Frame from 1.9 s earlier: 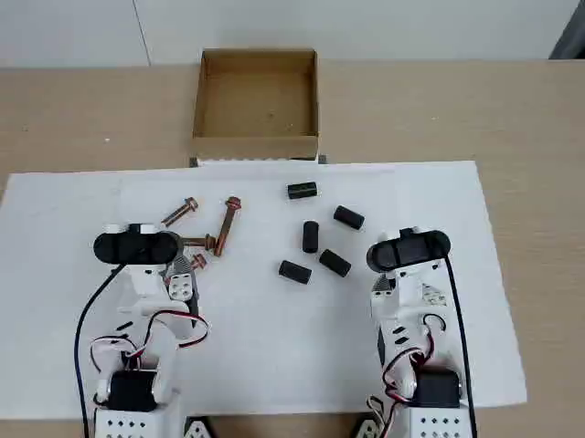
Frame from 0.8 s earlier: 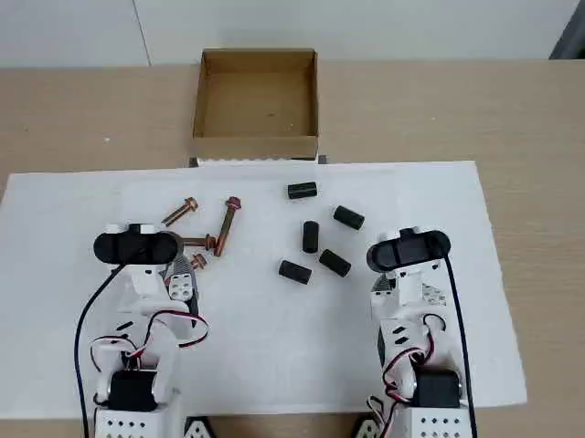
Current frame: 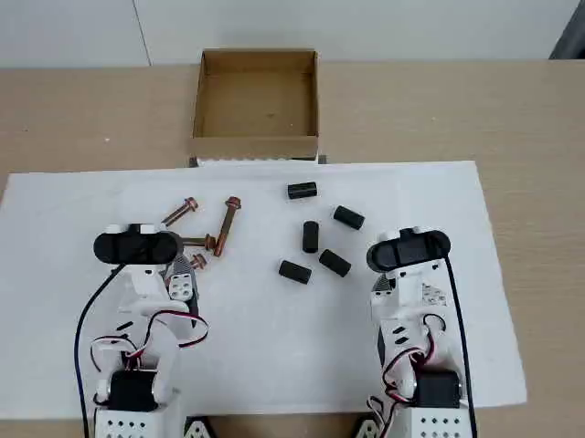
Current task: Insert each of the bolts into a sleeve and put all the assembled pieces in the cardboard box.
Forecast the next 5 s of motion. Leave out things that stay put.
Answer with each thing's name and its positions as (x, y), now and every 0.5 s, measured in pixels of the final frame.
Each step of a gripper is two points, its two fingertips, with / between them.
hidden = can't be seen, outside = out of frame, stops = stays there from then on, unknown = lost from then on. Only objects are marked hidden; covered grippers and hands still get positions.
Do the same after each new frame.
left gripper: (167, 235)/(175, 235) (167, 235)/(175, 235) (167, 235)/(175, 235) (162, 235)/(170, 235) (154, 236)/(162, 236) (145, 237)/(154, 237) (159, 243)/(167, 245) (161, 250)/(169, 252) (147, 254)/(155, 254) (139, 255)/(147, 255) (139, 255)/(147, 255)
right gripper: (382, 239)/(389, 237) (382, 239)/(389, 237) (382, 239)/(389, 237) (385, 239)/(393, 237) (390, 239)/(398, 237) (395, 239)/(403, 237) (390, 212)/(399, 211) (371, 210)/(383, 205) (350, 221)/(369, 208) (339, 227)/(360, 209) (343, 226)/(357, 210)

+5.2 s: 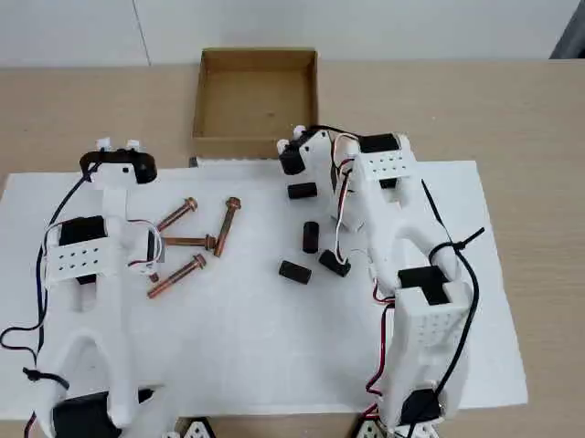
black cylindrical sleeve: hidden hidden (407, 217) (415, 223) (414, 230) (414, 230) (414, 230) (414, 230) (414, 230) (414, 214) hidden
copper flange bolt: (227, 225) (227, 225) (227, 225) (227, 225) (227, 225) (227, 225) (233, 219) (245, 208) (243, 203) (228, 182) hidden
left gripper: (139, 255)/(147, 255) (159, 234)/(170, 236) (179, 214)/(198, 219) (200, 208)/(226, 217) (214, 212)/(237, 221) (222, 212)/(237, 219) (232, 206)/(243, 211) (243, 196)/(254, 200) (241, 189)/(252, 193) (227, 166)/(239, 170) (199, 175)/(213, 180)
right gripper: (345, 225)/(356, 211) (373, 221)/(389, 211) (397, 219)/(416, 212) (405, 225)/(424, 218) (404, 232)/(423, 225) (404, 232)/(423, 225) (404, 232)/(423, 225) (404, 232)/(423, 225) (404, 232)/(423, 225) (403, 214)/(424, 210) (409, 219)/(431, 218)

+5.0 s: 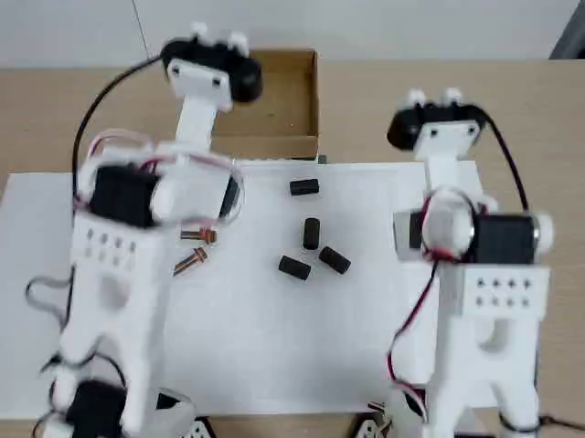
black cylindrical sleeve: hidden (420, 241) (352, 260) (295, 276) (267, 284) (261, 288) (264, 288) (262, 283) (266, 281) stops
copper flange bolt: hidden (207, 224) (207, 245) (213, 243) (226, 247) (240, 252) (239, 250) (239, 251) (250, 263) (258, 273) (263, 277)
left gripper: (199, 175)/(213, 180) (198, 214)/(216, 218) (196, 234)/(212, 235) (195, 226)/(212, 226) (205, 230)/(223, 228) (219, 236)/(238, 234) (218, 234)/(238, 232) (218, 234)/(238, 232) (229, 247)/(248, 247) (236, 256)/(257, 258) (238, 259)/(263, 263)
right gripper: (409, 219)/(431, 218) (408, 245)/(431, 245) (343, 264)/(363, 255) (285, 282)/(304, 269) (256, 289)/(276, 275) (250, 293)/(271, 278) (253, 295)/(273, 280) (251, 290)/(271, 275) (256, 287)/(274, 271) stops

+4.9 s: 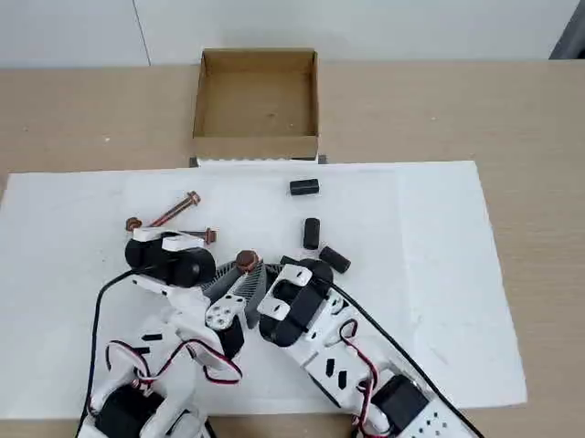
black cylindrical sleeve: (266, 278) (266, 277) (266, 277) (303, 257) (341, 237) (325, 166) (297, 104) hidden hidden hidden hidden
copper flange bolt: (261, 276) (268, 279) (268, 279) (305, 257) (343, 235) (325, 162) hidden hidden hidden hidden (301, 111)
left gripper: (239, 260)/(260, 263) (230, 256)/(275, 266) (216, 248)/(225, 251) (198, 261)/(206, 262) (180, 273)/(187, 273) stops
right gripper: (257, 284)/(275, 267) (255, 283)/(276, 266) (253, 281)/(276, 265) (290, 259)/(313, 247) (327, 238)/(351, 230) (313, 167)/(335, 160) (287, 107)/(306, 99) (278, 102)/(295, 94) (275, 104)/(296, 95) (281, 103)/(306, 92) (294, 121)/(318, 113)

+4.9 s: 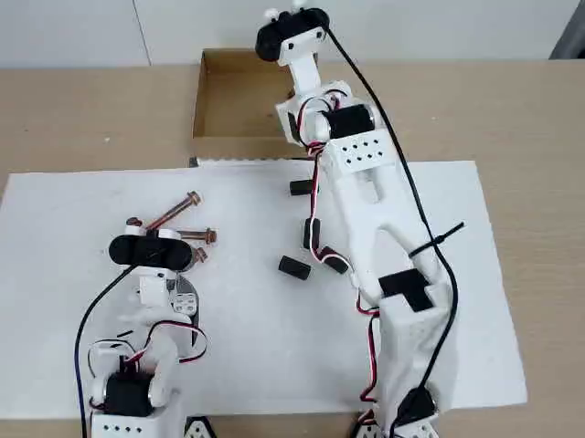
black cylindrical sleeve: (312, 234) (312, 234) (312, 234) (312, 234) (312, 234) (312, 234) (311, 233) (311, 232) (326, 228) (360, 230) (382, 241)
left gripper: (176, 276)/(184, 276) (176, 276)/(184, 276) (176, 276)/(184, 276) (176, 276)/(184, 276) (176, 276)/(184, 276) (176, 276)/(184, 276) (176, 276)/(184, 276) (176, 276)/(184, 276) (173, 273)/(180, 273) (163, 262)/(171, 262) (161, 252)/(172, 255)
right gripper: (292, 110)/(315, 102) (301, 166)/(324, 160) (300, 219)/(324, 215) (299, 233)/(324, 229) (299, 238)/(324, 234) (301, 234)/(321, 232) (301, 233)/(321, 231) (301, 233)/(321, 230) (316, 230)/(336, 227) (350, 232)/(370, 229) (372, 241)/(393, 239)

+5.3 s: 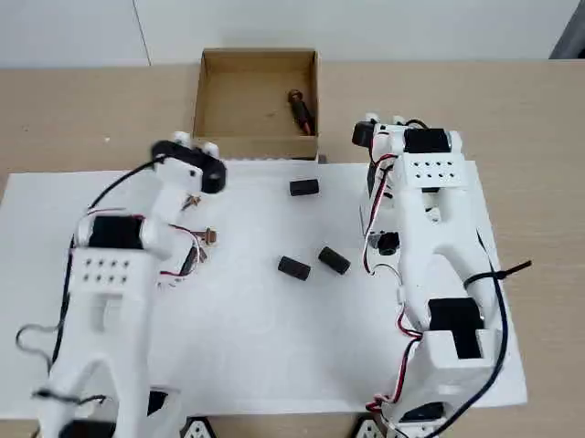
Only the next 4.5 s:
black cylindrical sleeve: (388, 241) (388, 239) (388, 237) (388, 235) (388, 236) (388, 238) (388, 239) hidden (400, 244) (383, 243)
copper flange bolt: (178, 270) (178, 270) (178, 270) (178, 270) (179, 266) (180, 261) (182, 257) (187, 254) (203, 240) (202, 240)
left gripper: (169, 253)/(182, 261) (167, 246)/(185, 265) (172, 245)/(190, 264) (174, 246)/(192, 264) (178, 246)/(192, 261) (182, 246)/(193, 258) (185, 245)/(195, 254) (187, 239)/(198, 245) (201, 216)/(217, 222) (196, 225)/(213, 230)
right gripper: (378, 241)/(399, 240) (378, 239)/(399, 238) (377, 237)/(398, 236) (377, 235)/(398, 234) (377, 236)/(398, 235) (377, 238)/(398, 237) (379, 235)/(400, 234) (386, 216)/(408, 214) (388, 248)/(412, 246) (370, 246)/(394, 242)

